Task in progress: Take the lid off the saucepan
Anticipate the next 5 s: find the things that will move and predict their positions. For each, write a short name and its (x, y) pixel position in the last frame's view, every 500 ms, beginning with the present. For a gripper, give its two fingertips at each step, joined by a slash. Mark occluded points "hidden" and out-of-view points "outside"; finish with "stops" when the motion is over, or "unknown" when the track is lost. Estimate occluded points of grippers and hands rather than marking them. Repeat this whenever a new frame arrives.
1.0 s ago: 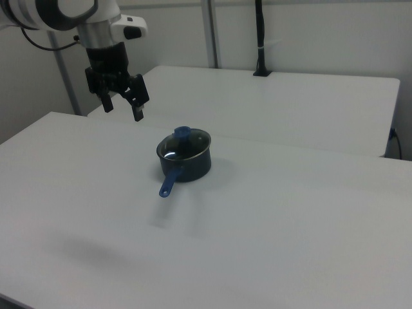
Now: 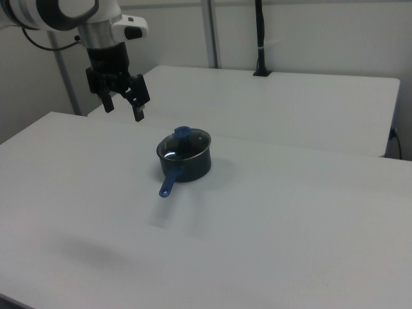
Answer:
glass lid with blue knob: (183, 143) (183, 143) (183, 143) (183, 143) (183, 143) (184, 143) (184, 142) (183, 139) (180, 131) (172, 128) (161, 149)
gripper: (138, 119)/(111, 111) (138, 119)/(111, 111) (143, 121)/(115, 114) (181, 117)/(153, 118) (183, 122)/(168, 112) (177, 139)/(174, 120) (182, 139)/(182, 119) (186, 140)/(185, 127) (188, 136)/(186, 123) (177, 122)/(174, 110) (157, 131)/(146, 125)

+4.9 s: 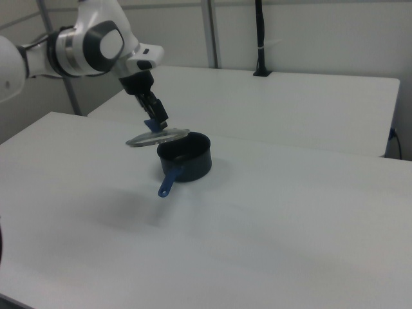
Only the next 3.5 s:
glass lid with blue knob: (157, 135) (171, 184) (183, 228) (178, 236) (173, 243) (167, 250) stops
gripper: (165, 128)/(157, 120) (165, 157)/(146, 152) (193, 221)/(171, 215) (194, 245)/(175, 238) (179, 237)/(161, 229) (180, 242)/(152, 228) (166, 178)/(140, 161) (122, 135)/(96, 124)

